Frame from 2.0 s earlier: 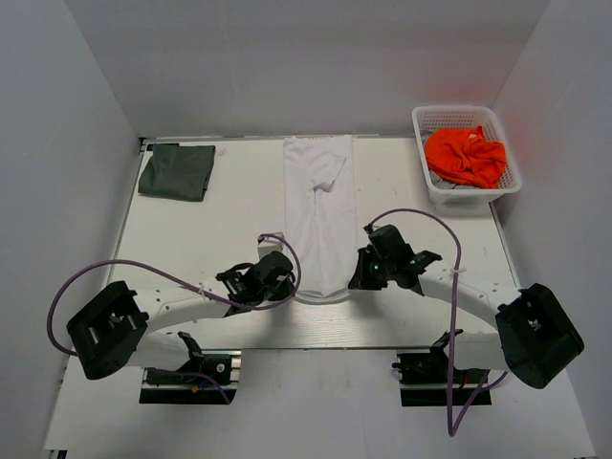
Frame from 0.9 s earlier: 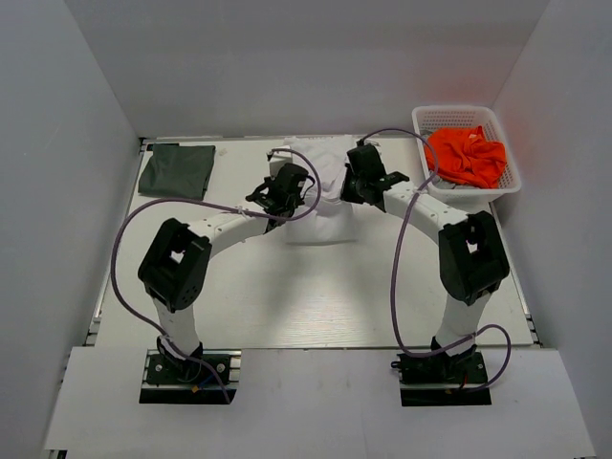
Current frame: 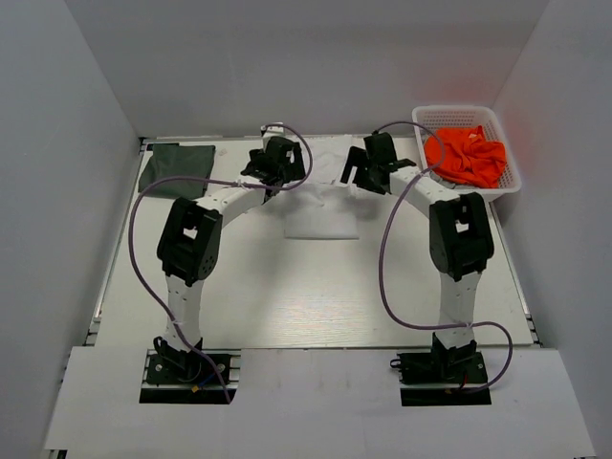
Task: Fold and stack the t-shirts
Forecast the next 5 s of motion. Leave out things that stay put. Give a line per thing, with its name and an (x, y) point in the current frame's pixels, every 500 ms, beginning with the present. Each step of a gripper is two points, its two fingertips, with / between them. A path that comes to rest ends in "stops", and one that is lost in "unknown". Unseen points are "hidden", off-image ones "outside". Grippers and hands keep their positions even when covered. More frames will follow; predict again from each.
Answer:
white t-shirt: (320, 187) (320, 187) (320, 187) (318, 205) (321, 233) (328, 252) (328, 248) (325, 235) (323, 215) (324, 200) (326, 197)
robot's left gripper: (270, 174)/(298, 169) (274, 229)/(301, 226) (284, 233)/(299, 230) (291, 240)/(291, 240) (301, 273)/(301, 273) (300, 275)/(300, 275) (298, 241)/(298, 241) (289, 217)/(289, 217) (283, 191)/(284, 191) (274, 174)/(299, 165) (301, 181)/(325, 177)
robot's right gripper: (342, 180)/(366, 188) (342, 229)/(364, 236) (339, 228)/(357, 236) (351, 241)/(351, 241) (373, 262)/(373, 262) (376, 260)/(376, 260) (371, 230)/(371, 230) (364, 205)/(364, 205) (352, 182)/(352, 182) (350, 167)/(372, 175) (333, 177)/(354, 184)

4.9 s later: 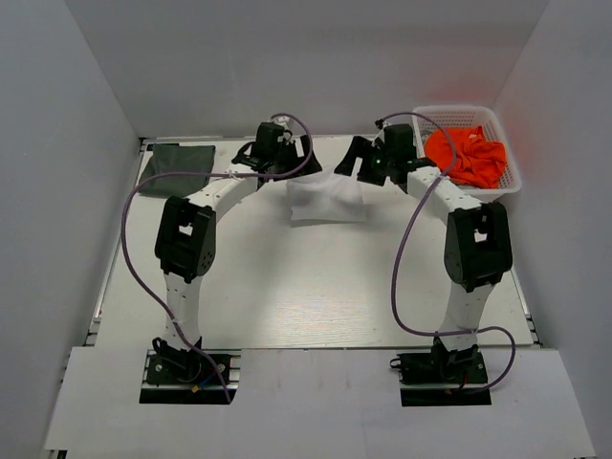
white t-shirt: (326, 197) (324, 214) (326, 255) (330, 264) (325, 255) (323, 253) (323, 253) (314, 245) (291, 226) (268, 206) (237, 186)
robot's left gripper: (297, 174)/(321, 169) (301, 221)/(324, 217) (290, 279)/(315, 278) (303, 242)/(329, 241) (283, 237)/(311, 233) (280, 219)/(309, 217) (274, 253)/(302, 245) (292, 263)/(307, 259) (284, 243)/(284, 243) (243, 191)/(243, 191) (204, 161)/(204, 161)
robot's right gripper: (336, 171)/(357, 177) (328, 219)/(347, 225) (344, 284)/(365, 284) (334, 243)/(354, 242) (330, 226)/(348, 231) (336, 215)/(355, 216) (361, 242)/(383, 244) (364, 248)/(387, 250) (366, 248)/(389, 251) (367, 251)/(391, 255) (361, 243)/(385, 247)

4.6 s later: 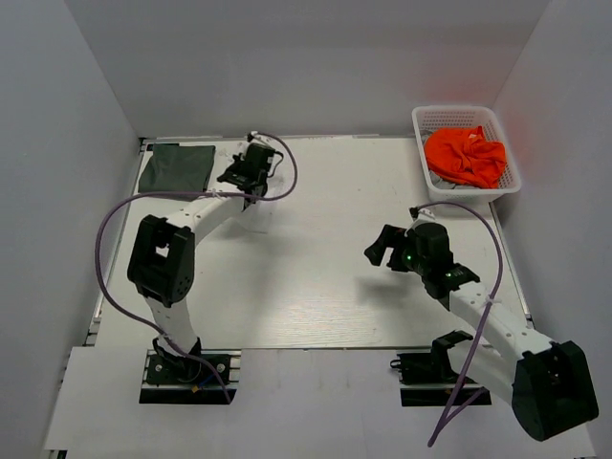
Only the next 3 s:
white t-shirt: (253, 195) (232, 183) (210, 171) (189, 160) (180, 164) stops
robot's left gripper: (233, 182)/(233, 182) (200, 159)/(200, 159) (191, 135)/(191, 135) (172, 140)/(172, 140) (147, 153)/(168, 156) (150, 137)/(180, 134) (222, 234)/(250, 227)
robot's right gripper: (366, 250)/(391, 254) (359, 243)/(384, 247) (358, 239)/(381, 242) (357, 239)/(381, 243) (353, 234)/(377, 238) (356, 231)/(380, 234) (368, 252)/(391, 256)

